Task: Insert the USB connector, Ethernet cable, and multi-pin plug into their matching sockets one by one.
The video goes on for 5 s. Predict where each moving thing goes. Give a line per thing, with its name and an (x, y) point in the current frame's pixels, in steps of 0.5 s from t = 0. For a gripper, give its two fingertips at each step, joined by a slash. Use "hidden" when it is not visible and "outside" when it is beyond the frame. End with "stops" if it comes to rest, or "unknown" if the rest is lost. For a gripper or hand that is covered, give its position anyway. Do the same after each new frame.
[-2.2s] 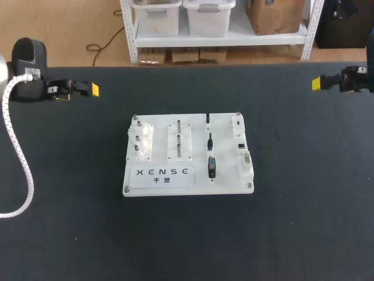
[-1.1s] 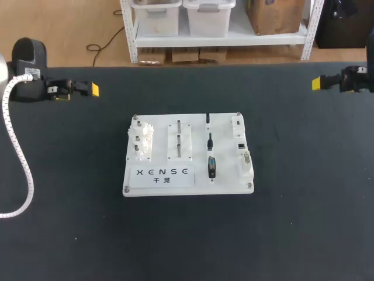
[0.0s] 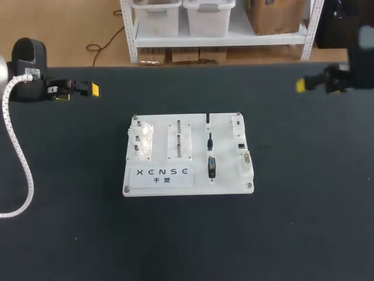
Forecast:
robot's right gripper: (299, 88)/(325, 90) (240, 90)/(274, 94) (204, 101)/(239, 103) (200, 102)/(234, 103) (200, 102)/(234, 105) (197, 109)/(230, 110) (194, 116)/(227, 116) (200, 121)/(222, 121) (208, 118)/(215, 118) (207, 118)/(210, 118) (207, 114)/(210, 114)

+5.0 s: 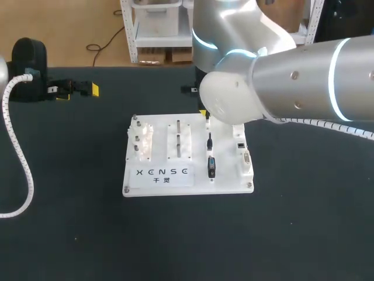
small black USB connector: (207, 115) (221, 112) (236, 115) (240, 117) (240, 118) (240, 118) (240, 119) (240, 119) (239, 119) (238, 119) hidden
robot's right gripper: (207, 114)/(210, 114) (216, 108)/(219, 108) (239, 116)/(243, 116) (240, 117)/(243, 117) (239, 116)/(243, 117) (240, 117)/(243, 117) (241, 120)/(244, 120) (240, 120)/(243, 120) (237, 120)/(243, 120) (209, 115)/(240, 114) (201, 140)/(236, 142)

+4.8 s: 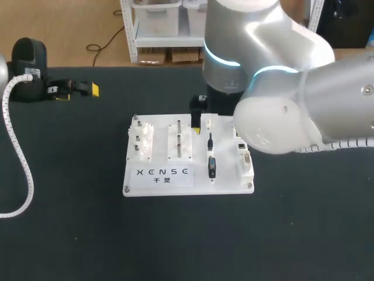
black Ethernet plug: (210, 142) (210, 142) (210, 142) (219, 137) (232, 129) (243, 131) (245, 135) (243, 137) (243, 140) stops
robot's right gripper: (202, 132)/(238, 133) (201, 143)/(230, 144) (207, 145)/(220, 145) (208, 141)/(213, 140) (225, 129)/(231, 129) (242, 134)/(248, 134) (243, 139)/(248, 139) (241, 140)/(246, 140) (242, 144)/(248, 144) (241, 143)/(247, 143) (221, 129)/(251, 128)

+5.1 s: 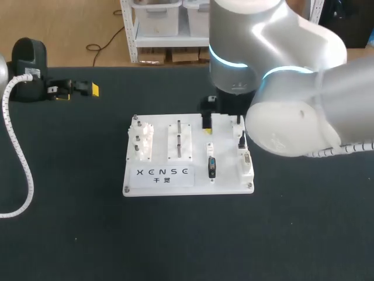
black multi-pin plug with blue label: (212, 167) (212, 167) (212, 167) (212, 167) (212, 167) (212, 167) (213, 167) (212, 159) (229, 155) (250, 153) (249, 153)
robot's right gripper: (214, 132)/(250, 132) (200, 155)/(237, 153) (195, 164)/(231, 161) (196, 162)/(233, 159) (199, 164)/(235, 162) (203, 164)/(226, 163) (209, 168)/(222, 168) (209, 161)/(216, 160) (232, 151)/(239, 151) (248, 154)/(255, 154) (246, 153)/(253, 152)

